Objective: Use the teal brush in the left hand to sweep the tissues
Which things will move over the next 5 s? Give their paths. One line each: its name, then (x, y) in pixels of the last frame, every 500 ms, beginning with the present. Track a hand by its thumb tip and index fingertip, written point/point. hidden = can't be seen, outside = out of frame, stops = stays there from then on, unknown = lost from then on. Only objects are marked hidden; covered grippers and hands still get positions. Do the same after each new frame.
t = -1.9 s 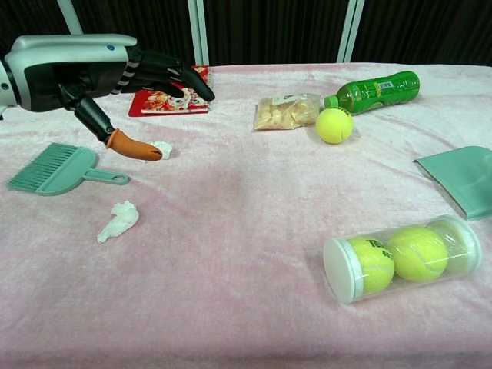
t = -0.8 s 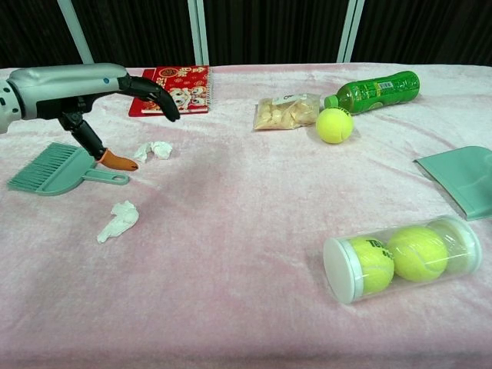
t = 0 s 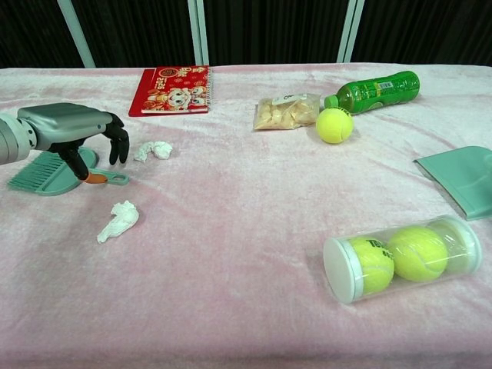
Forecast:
teal hand brush: (61, 170) (61, 170) (60, 170) (52, 169) (29, 179) (32, 207) (88, 205) (157, 169) (231, 123) (187, 135) (197, 178)
elongated crumpled white tissue: (120, 221) (120, 221) (120, 221) (120, 221) (120, 221) (120, 221) (120, 221) (151, 218) (203, 213) stops
five-fingered robot hand with orange thumb: (106, 180)/(123, 161) (106, 184)/(120, 169) (106, 184)/(116, 171) (97, 183)/(106, 170) (75, 190)/(84, 177) (80, 204)/(85, 191) (130, 187)/(131, 172) (189, 134)/(187, 117) (254, 67)/(249, 48) (221, 99)/(218, 83) (234, 144)/(232, 130)

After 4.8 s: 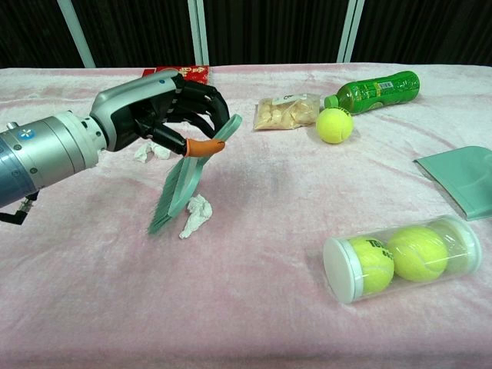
teal hand brush: (185, 178) (215, 178) (234, 125) (161, 113) (121, 120) (148, 141) (197, 133) (217, 102) (192, 119) (197, 126) (214, 111)
elongated crumpled white tissue: (197, 215) (204, 214) (234, 204) (240, 204) stops
curled crumpled white tissue: (154, 151) (154, 151) (154, 151) (154, 151) (154, 151) (154, 151) hidden (203, 147) (204, 148) (205, 146) (207, 144)
five-fingered robot hand with orange thumb: (224, 145)/(222, 130) (250, 142)/(246, 129) (254, 72)/(247, 55) (199, 84)/(197, 71) (163, 105)/(166, 92) (188, 116)/(185, 105) (234, 95)/(228, 84) (252, 59)/(247, 46) (232, 89)/(229, 77) (237, 92)/(232, 80) (255, 72)/(250, 59)

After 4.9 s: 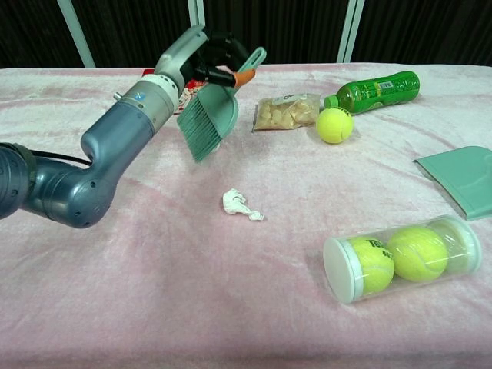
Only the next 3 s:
teal hand brush: (214, 112) (216, 106) (147, 101) (71, 138) (65, 165) (72, 169) (72, 169)
five-fingered robot hand with orange thumb: (254, 72)/(248, 60) (261, 69)/(255, 57) (197, 98)/(199, 84) (128, 149)/(136, 137) (115, 175)/(128, 164) (118, 142)/(152, 103) outside

